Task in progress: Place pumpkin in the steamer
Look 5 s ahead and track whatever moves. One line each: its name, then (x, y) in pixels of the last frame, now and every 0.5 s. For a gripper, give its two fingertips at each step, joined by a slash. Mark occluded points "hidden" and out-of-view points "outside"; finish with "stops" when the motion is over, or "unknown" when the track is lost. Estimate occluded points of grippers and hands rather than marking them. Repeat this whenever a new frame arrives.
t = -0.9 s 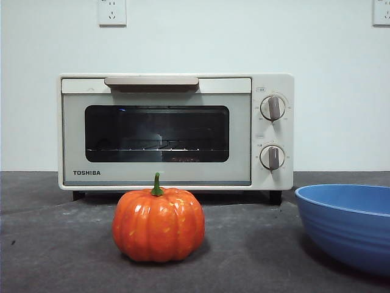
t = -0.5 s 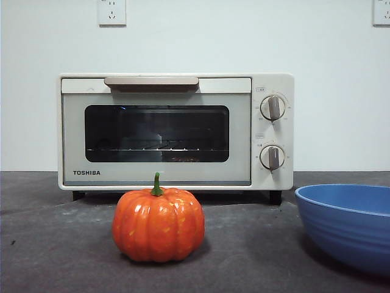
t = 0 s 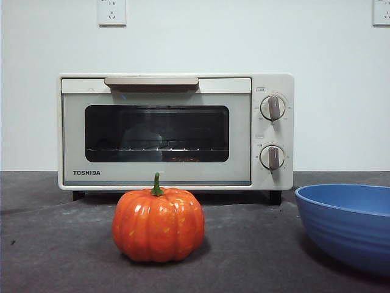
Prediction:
orange pumpkin: (158, 223) (158, 223) (158, 223) (158, 223) (158, 223) (158, 223) (158, 223) (158, 223) (158, 223) (158, 225) (160, 192)
black robot gripper: outside outside outside (377, 34)/(386, 47) (359, 15)/(383, 50) (314, 2)/(348, 44) (226, 17)/(263, 57) (154, 98)/(201, 122) (126, 177)/(181, 176) (119, 216)/(180, 201) (122, 195)/(185, 178)

